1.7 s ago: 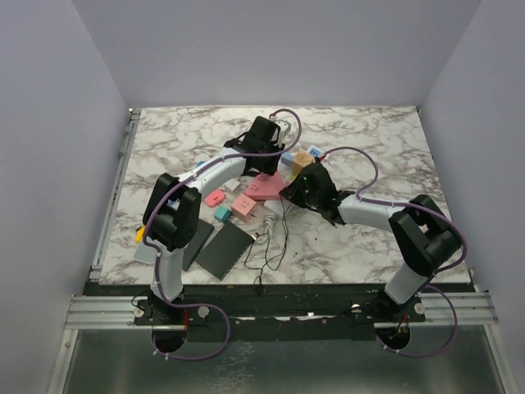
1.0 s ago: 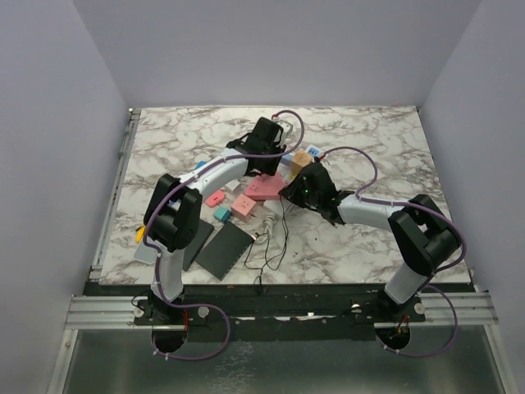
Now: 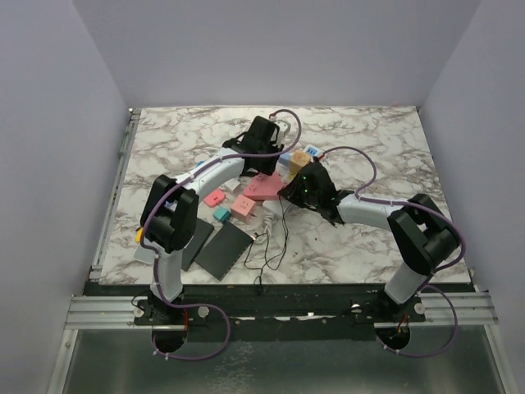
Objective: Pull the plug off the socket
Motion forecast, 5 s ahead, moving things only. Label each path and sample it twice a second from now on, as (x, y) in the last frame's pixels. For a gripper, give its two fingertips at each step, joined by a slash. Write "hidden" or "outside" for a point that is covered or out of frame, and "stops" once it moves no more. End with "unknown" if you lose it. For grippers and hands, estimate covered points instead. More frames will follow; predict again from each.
small black plug: hidden hidden (267, 161) (229, 167) (209, 176) (212, 188) (211, 189) (211, 190) (211, 190) (211, 190) hidden
pink triangular socket: (263, 185) (263, 184) (262, 183) (262, 183) (262, 183) (262, 183) (262, 183) (261, 184) (263, 188) (265, 189) (272, 193)
robot's left gripper: (269, 167)/(275, 170) (268, 166)/(274, 168) (272, 160)/(278, 162) (229, 145)/(236, 146) (211, 174)/(218, 173) (209, 186)/(222, 185) (202, 181)/(224, 179) (245, 172)/(266, 175) (249, 184)/(269, 186) (249, 183)/(269, 186) (256, 190)/(277, 196)
robot's right gripper: (282, 200)/(286, 203) (282, 200)/(286, 203) (281, 200)/(285, 202) (280, 200)/(285, 202) (280, 200)/(285, 202) (280, 199)/(284, 201) (280, 199)/(284, 201) (278, 200)/(285, 203) (286, 215)/(301, 219) (301, 221)/(322, 224) (302, 215)/(325, 216)

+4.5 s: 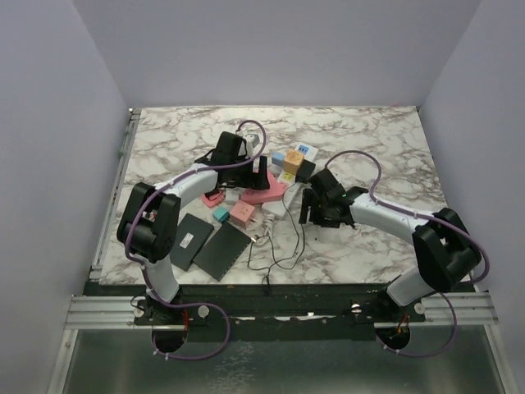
pink triangular socket: (264, 189) (272, 193) (279, 197) (280, 197) (280, 196) (280, 190) (282, 191) (285, 193) (286, 192) stops
white power strip: (290, 180) (292, 178) (294, 177) (294, 176) (294, 176) (294, 172) (296, 175) (298, 177) stops
black adapter with cable: (305, 170) (306, 166) (307, 163) (307, 163) (307, 163) (306, 158) (308, 160) (310, 161) (310, 160) stops
robot's left gripper: (249, 183)/(269, 187) (256, 190)/(276, 195) (261, 188)/(283, 195) (258, 184)/(282, 192) (259, 185)/(283, 188) (255, 190)/(275, 183) (261, 189)/(276, 178) (266, 196)/(279, 185) (271, 197)/(281, 185) (272, 198)/(283, 186) (272, 202)/(285, 189)
robot's right gripper: (301, 222)/(322, 225) (302, 214)/(325, 216) (289, 226)/(310, 227) (294, 229)/(310, 229) (296, 231)/(309, 231) (302, 224)/(303, 224) (306, 231)/(308, 231) (306, 225)/(308, 226) (308, 223)/(310, 224) (311, 220)/(312, 221) (311, 217)/(313, 218)

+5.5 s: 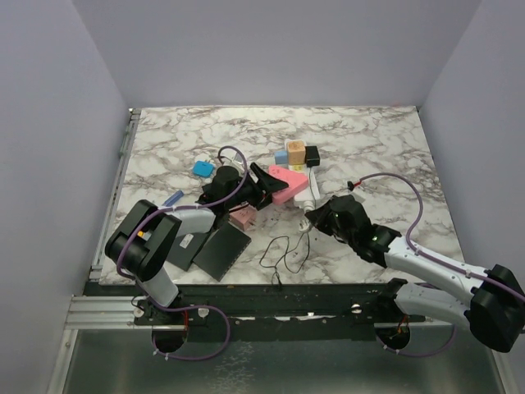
pink triangular socket: (288, 183) (287, 181) (286, 181) (286, 181) (288, 180) (289, 179) (290, 177) (244, 155) (236, 171) (236, 171) (243, 162)
robot's left gripper: (280, 195)/(288, 184) (281, 191)/(283, 185) (280, 191)/(282, 185) (279, 191)/(281, 185) (279, 193)/(282, 188) (283, 189)/(286, 185) (281, 187)/(284, 183) (240, 167)/(243, 162) (230, 180)/(234, 176) (230, 181)/(234, 176) (218, 184)/(231, 176)
robot's right gripper: (309, 214)/(311, 215) (307, 217)/(308, 218) (304, 220)/(306, 221) (304, 218)/(306, 219) (303, 223)/(305, 224) (305, 225)/(307, 226) stops

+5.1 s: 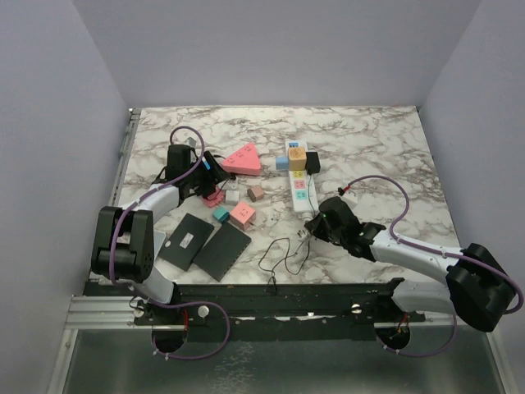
white power strip: (301, 176) (299, 173) (296, 171) (294, 171) (297, 175) (295, 186) (292, 193) (292, 194) (289, 194) (285, 197) (284, 200)
orange cube adapter: (297, 158) (295, 154) (294, 151) (292, 150) (300, 152) (302, 168) (299, 174) (299, 175) (294, 175) (289, 178) (288, 182)
light blue plug: (282, 163) (280, 157) (278, 154) (277, 154) (284, 152) (287, 165) (284, 173) (284, 173) (280, 174) hidden hidden
black adapter with cable: (313, 163) (311, 158) (309, 157) (307, 157) (313, 161) (311, 180) (308, 187) (308, 188) (304, 189) (300, 192) (299, 196)
robot's left gripper: (216, 184)/(230, 175) (235, 171)/(250, 164) (264, 187)/(277, 177) (278, 197)/(290, 188) (286, 193)/(292, 188) (284, 214)/(290, 210) (283, 222)/(288, 219) (283, 222)/(288, 219) (280, 221)/(287, 217) (261, 195)/(282, 192) (266, 176)/(288, 174)
robot's right gripper: (308, 225)/(310, 226) (303, 218)/(305, 219) (298, 213)/(299, 214) (294, 212)/(295, 213) (294, 214)/(295, 215) (299, 193)/(319, 202) (310, 190)/(329, 196) (303, 193)/(318, 195) (305, 191)/(311, 191) (297, 192)/(306, 193) (295, 195)/(305, 196)

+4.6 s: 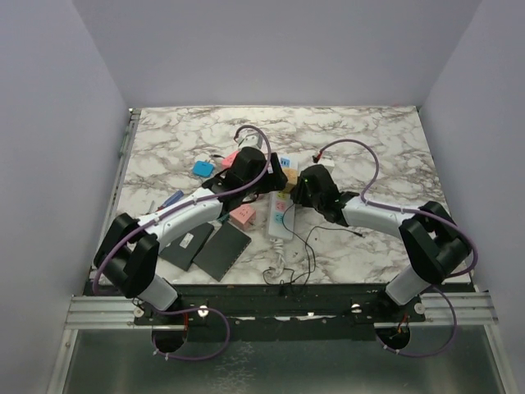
robot's left gripper: (264, 182)/(285, 179) (268, 172)/(290, 171) (254, 184)/(271, 178) (261, 184)/(274, 176) (263, 182)/(274, 173) (260, 187)/(272, 178) (264, 185)/(271, 179) (263, 183)/(271, 177) (263, 180)/(271, 175) (268, 177)/(276, 173) (272, 175)/(283, 173)
robot's right gripper: (295, 194)/(305, 195) (296, 195)/(306, 197) (297, 199)/(307, 200) (294, 200)/(304, 202) stops

